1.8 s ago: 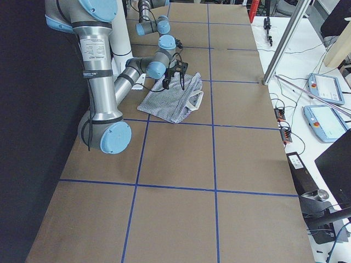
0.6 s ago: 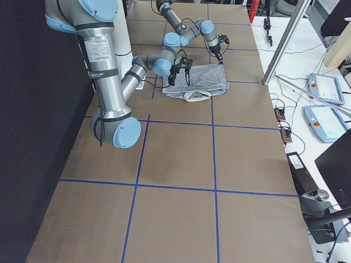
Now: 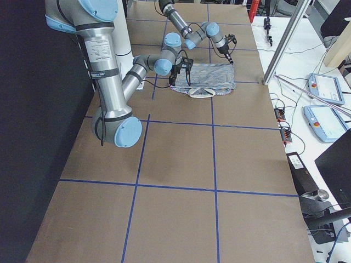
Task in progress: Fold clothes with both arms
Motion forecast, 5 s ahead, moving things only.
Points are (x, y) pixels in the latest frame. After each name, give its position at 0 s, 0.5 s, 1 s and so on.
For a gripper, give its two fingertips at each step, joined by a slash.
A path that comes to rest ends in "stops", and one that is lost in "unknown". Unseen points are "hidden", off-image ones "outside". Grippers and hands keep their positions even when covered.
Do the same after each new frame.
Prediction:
robot's left gripper: (231, 63)/(231, 63) (236, 57)/(237, 60) (227, 50)/(229, 57) (212, 38)/(212, 44) (200, 32)/(200, 38) (198, 31)/(198, 36) (198, 31)/(198, 36) (198, 31)/(198, 37) (198, 32)/(197, 37) (196, 34)/(196, 39) (195, 35)/(195, 40)
robot's right gripper: (178, 74)/(174, 85) (181, 73)/(177, 84) (185, 76)/(182, 86) (187, 75)/(186, 84) (186, 75)/(186, 83) (183, 79)/(184, 86) (178, 80)/(179, 86) (175, 81)/(175, 87) (175, 83)/(176, 89) (176, 87)/(177, 92) (177, 89)/(178, 95)

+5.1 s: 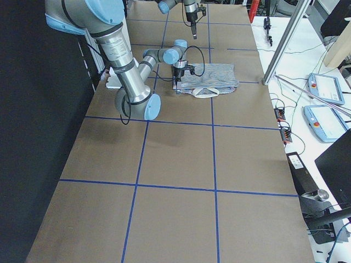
robot's right gripper: (177, 90)/(179, 96) (181, 93)/(183, 99) (187, 81)/(190, 88) (189, 82)/(192, 88) (189, 85)/(193, 90) (189, 86)/(193, 91) (189, 87)/(192, 92) (193, 91)/(197, 96) (204, 101)/(209, 107) (216, 86)/(221, 92) (215, 85)/(220, 90)

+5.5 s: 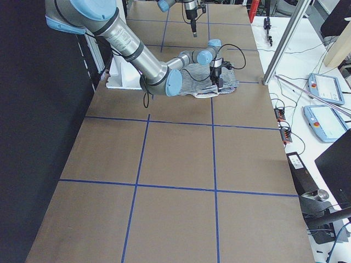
robot's left gripper: (195, 33)/(195, 38) (195, 34)/(195, 38) (193, 35)/(194, 39) (177, 48)/(181, 53) (174, 61)/(180, 67) (174, 61)/(180, 68) (173, 62)/(178, 68) (171, 63)/(176, 69) (173, 66)/(174, 67) (173, 63)/(173, 63) (173, 62)/(173, 62)
robot's right gripper: (215, 88)/(220, 93) (225, 98)/(231, 104) (230, 96)/(235, 103) (218, 81)/(221, 90) (211, 78)/(213, 88) (211, 78)/(212, 88) (211, 77)/(212, 88) (211, 77)/(212, 88) (211, 78)/(212, 88) (208, 77)/(209, 87) (191, 72)/(187, 81)

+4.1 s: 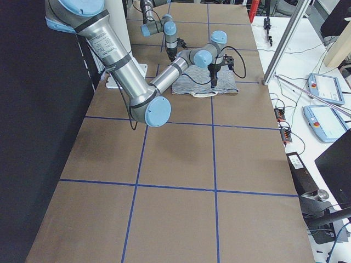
robot's right gripper: (211, 78)/(212, 88) (206, 75)/(206, 86) (188, 72)/(182, 81) (178, 77)/(169, 83) (178, 82)/(169, 87) (179, 84)/(170, 89) stops

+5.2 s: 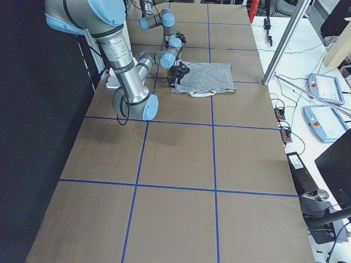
striped shirt: (202, 78) (200, 78) (198, 77) (195, 77) (190, 76) (191, 76) (193, 76) (197, 76) (201, 76) stops
robot's left gripper: (173, 62)/(173, 62) (173, 62)/(173, 62) (172, 61)/(172, 61) (160, 59)/(160, 59) (160, 56)/(160, 56) (170, 57)/(170, 57) (176, 58)/(176, 58) (198, 53)/(198, 53) (210, 50)/(216, 53) (209, 49)/(216, 52) (210, 40)/(216, 43)
robot's right gripper: (178, 85)/(173, 87) (177, 85)/(176, 85) (176, 83)/(176, 83) (166, 79)/(165, 79) (165, 76)/(164, 77) (176, 78)/(175, 78) (180, 78)/(179, 78) (201, 73)/(201, 74) (223, 77)/(219, 82) (225, 74)/(219, 83) (224, 76)/(222, 84)

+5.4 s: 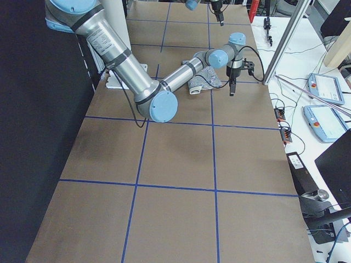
robot's left gripper: (219, 22)/(222, 26) (222, 0)/(220, 6) outside outside/(205, 0) outside/(199, 2) outside/(196, 2) stops
robot's right gripper: (231, 87)/(232, 97) (229, 125)/(233, 140) (204, 140)/(208, 157) (196, 159)/(198, 177) (195, 163)/(197, 182) (197, 161)/(198, 180) (199, 160)/(200, 180) (203, 161)/(203, 180) stops

